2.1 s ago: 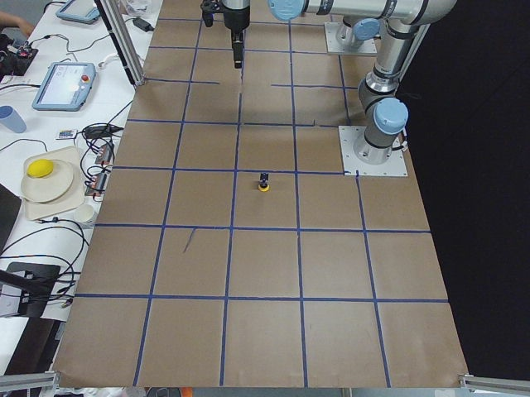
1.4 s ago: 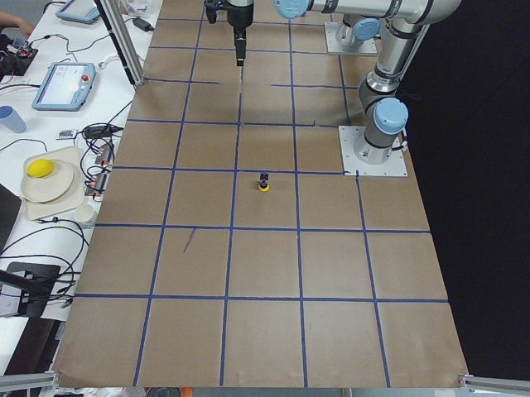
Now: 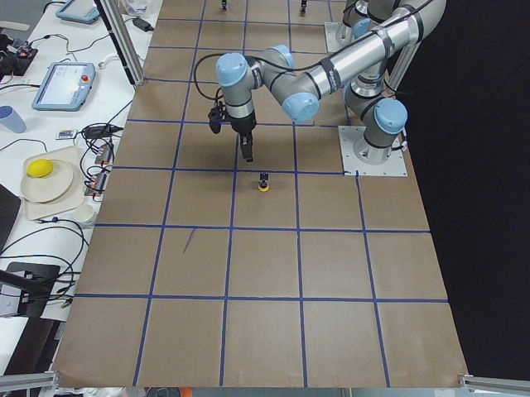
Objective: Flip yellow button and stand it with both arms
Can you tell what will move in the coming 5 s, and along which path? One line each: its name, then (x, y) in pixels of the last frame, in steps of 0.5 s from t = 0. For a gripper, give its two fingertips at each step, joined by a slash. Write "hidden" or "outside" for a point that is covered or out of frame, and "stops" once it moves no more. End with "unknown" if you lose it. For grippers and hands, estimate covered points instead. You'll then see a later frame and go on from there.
yellow push button with black body: (263, 182) (263, 182) (262, 179) (258, 171) (254, 163) hidden hidden hidden (232, 9) (233, 6) (234, 3)
robot's left gripper: (251, 160)/(250, 141) (263, 190)/(264, 170) (267, 192)/(268, 174) (261, 185)/(261, 176) (254, 172)/(254, 163) (245, 126)/(243, 116) (237, 59)/(234, 49) (237, 18)/(233, 8) (235, 20)/(230, 9) (237, 16)/(232, 6) (239, 12)/(234, 2)

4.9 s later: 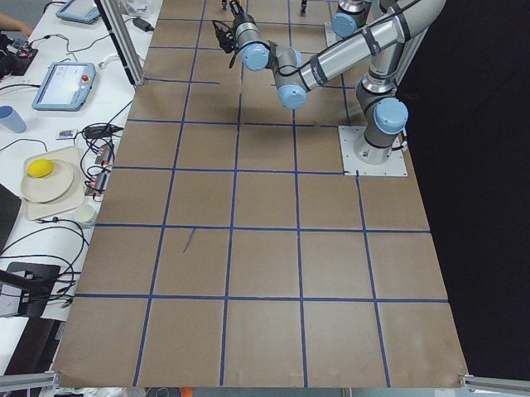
robot's left gripper: (238, 12)/(233, 2) (244, 6)/outside (245, 4)/outside stops
robot's right gripper: outside outside outside outside/(249, 2) outside outside/(247, 2) outside/(246, 2) outside/(244, 6) outside/(244, 6) outside/(242, 0) outside

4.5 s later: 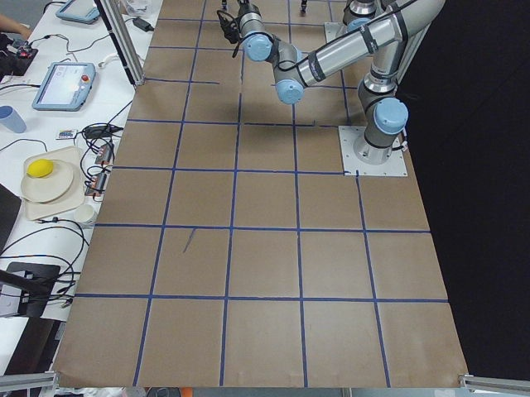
yellow push button with black body: hidden hidden hidden hidden (252, 14) hidden hidden hidden (265, 3) stops
robot's left gripper: (244, 3)/outside (245, 6)/outside (246, 11)/outside (240, 18)/outside (223, 41)/(215, 16) (208, 66)/(199, 41) (207, 94)/(194, 71) (222, 100)/(211, 81) (238, 80)/(233, 62) (244, 79)/(245, 61) (242, 77)/(243, 59)
robot's right gripper: outside/(242, 0) outside outside/(243, 1) (246, 5)/(248, 9) (249, 8)/(250, 6) outside outside (260, 1)/outside (261, 0)/outside (261, 2)/outside (261, 3)/outside

